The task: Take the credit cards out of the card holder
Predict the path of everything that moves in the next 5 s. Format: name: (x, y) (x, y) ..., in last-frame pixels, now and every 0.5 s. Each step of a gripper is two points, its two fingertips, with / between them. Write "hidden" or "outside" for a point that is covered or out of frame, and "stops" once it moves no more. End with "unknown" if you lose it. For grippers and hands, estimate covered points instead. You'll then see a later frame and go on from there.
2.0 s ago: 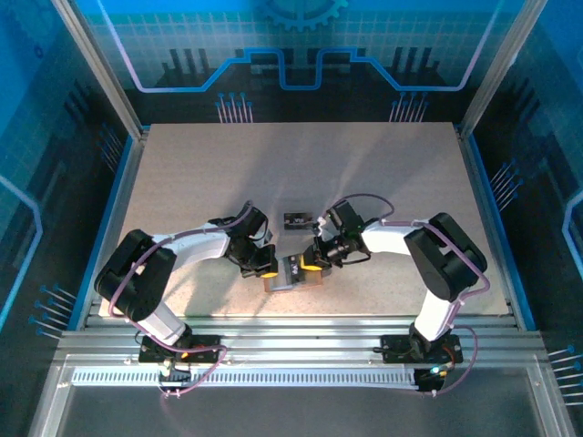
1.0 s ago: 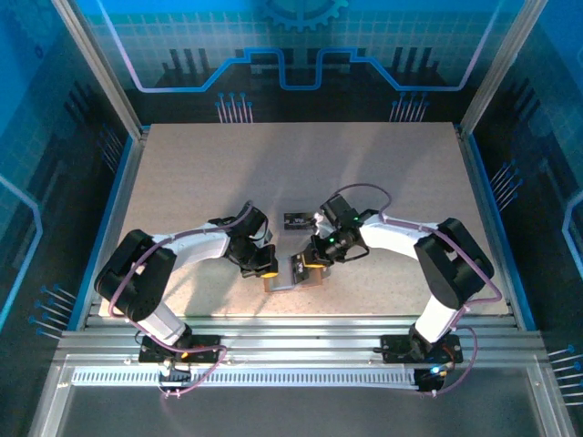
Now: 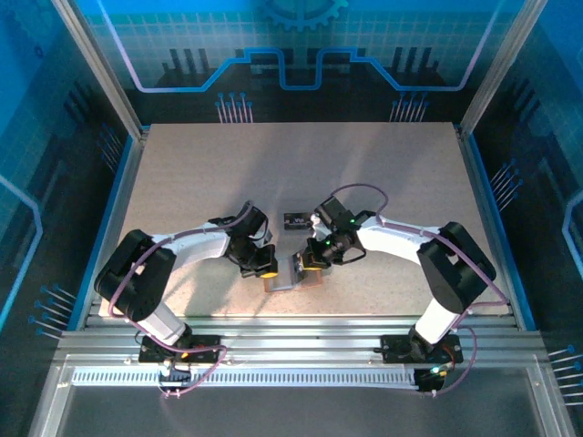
black credit card: (300, 266) (304, 245) (303, 233) (302, 223) (301, 213) (299, 213) (298, 216) (297, 217) hidden hidden hidden
robot's left gripper: (275, 274)/(275, 274) (279, 259)/(279, 259) (265, 259)/(269, 257) (249, 262)/(252, 260) (246, 262)/(250, 260) (246, 264)/(249, 263) (245, 265)/(248, 263) (245, 265)/(248, 263) (249, 263)/(251, 261) (254, 261)/(256, 260) (254, 260)/(257, 259)
robot's right gripper: (304, 267)/(305, 267) (310, 249)/(311, 249) (309, 228)/(309, 228) (311, 216)/(311, 216) (306, 207)/(306, 207) (303, 213)/(303, 213) (303, 221)/(303, 221) (299, 218)/(300, 213) (301, 208)/(303, 201) (292, 246)/(295, 246) (273, 269)/(277, 268)

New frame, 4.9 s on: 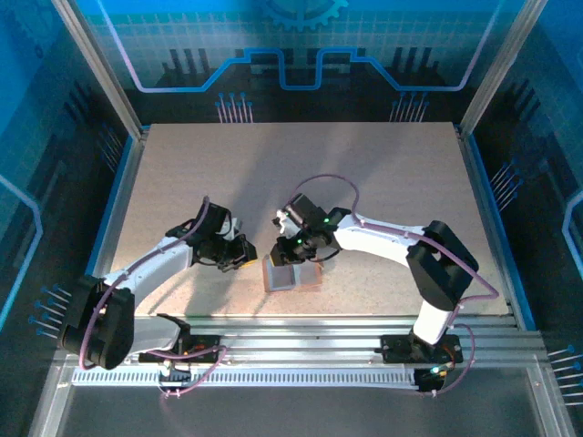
robot's left gripper: (254, 260)/(257, 259) (254, 261)/(256, 259) (257, 262)/(259, 261) (265, 269)/(266, 268) (271, 272)/(272, 271) (275, 270)/(275, 270) (275, 271)/(275, 271) (274, 271)/(274, 271) (274, 271)/(274, 271) (274, 268)/(274, 268) (278, 261)/(278, 261)
robot's right gripper: (274, 264)/(277, 263) (271, 277)/(275, 277) (273, 279)/(280, 279) (278, 280)/(286, 279) (282, 279)/(289, 278) (284, 280)/(289, 279) (287, 280)/(295, 278) (291, 276)/(306, 271) (306, 273)/(321, 267) (310, 277)/(324, 273) (307, 281)/(319, 277)

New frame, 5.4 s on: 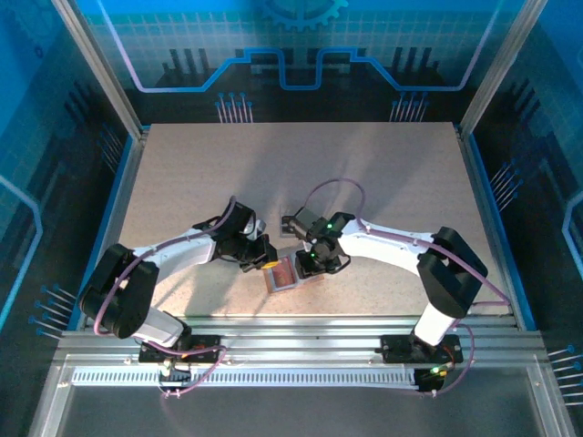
robot's left gripper: (277, 263)/(278, 262) (278, 263)/(278, 263) (278, 264)/(278, 264) (276, 266)/(276, 266) (277, 271)/(277, 271) (274, 275)/(274, 275) (273, 275)/(273, 275) (274, 274)/(274, 274) (278, 268)/(278, 268) (278, 269)/(278, 269) (279, 272)/(279, 272)
robot's right gripper: (304, 274)/(316, 271) (292, 265)/(303, 263) (279, 264)/(287, 263) (281, 264)/(285, 264) (285, 264)/(289, 264) (285, 266)/(289, 266) (287, 269)/(292, 269) (287, 268)/(293, 268) (302, 272)/(308, 272) (300, 279)/(306, 280) (294, 267)/(300, 268)

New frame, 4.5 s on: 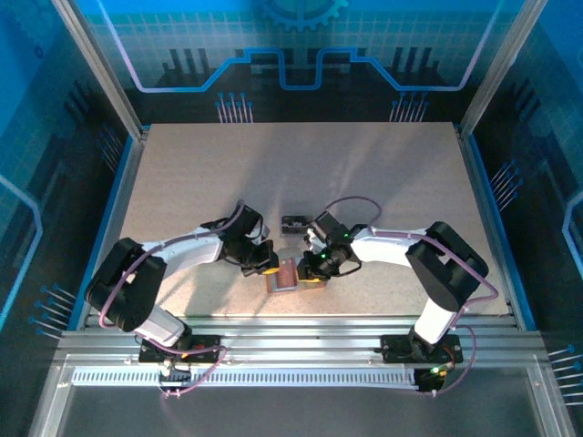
robot's right gripper: (300, 279)/(306, 280) (294, 267)/(300, 268) (288, 271)/(294, 272) (286, 271)/(292, 272) (289, 273)/(295, 273) (293, 272)/(299, 273) (294, 266)/(300, 267) (294, 270)/(300, 272) (294, 271)/(300, 273) stops

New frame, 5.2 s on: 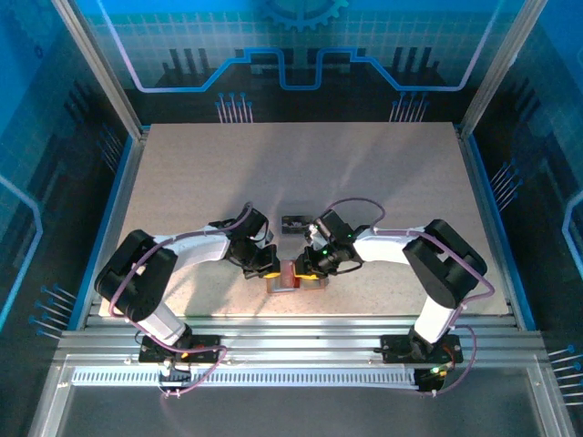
robot's right gripper: (296, 275)/(302, 276) (298, 274)/(301, 275) (300, 273)/(301, 273) (301, 270)/(304, 272) (297, 272)/(301, 274) (296, 272)/(299, 274) (298, 273)/(299, 273) (305, 268)/(305, 268) (310, 269)/(310, 269) (308, 269)/(310, 269) (302, 266)/(305, 267)

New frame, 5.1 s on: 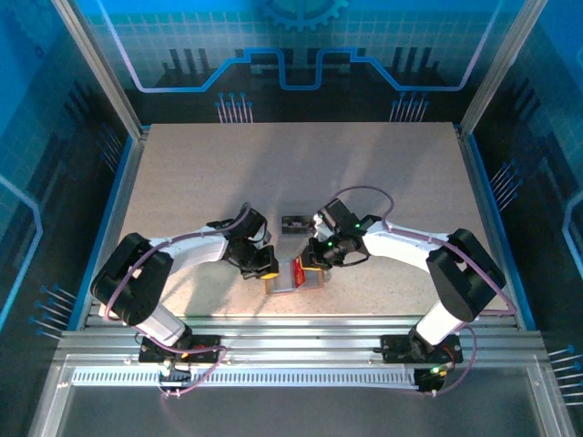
red credit card: (300, 271) (298, 271) (299, 271) (299, 253) (301, 230) (302, 210) (300, 204) (300, 210) stops
robot's left gripper: (275, 275)/(276, 275) (275, 275)/(276, 275) (275, 275)/(276, 274) (276, 268)/(277, 267) (261, 263)/(262, 263) (251, 271)/(253, 270) stops
robot's right gripper: (303, 266)/(305, 267) (303, 269)/(304, 269) (304, 270)/(306, 271) (307, 262)/(307, 262) (308, 232)/(308, 232) (306, 205)/(306, 205) (304, 201)/(304, 201) (302, 209)/(302, 209) (300, 214)/(300, 213) (298, 210)/(298, 204) (298, 210)/(301, 202)

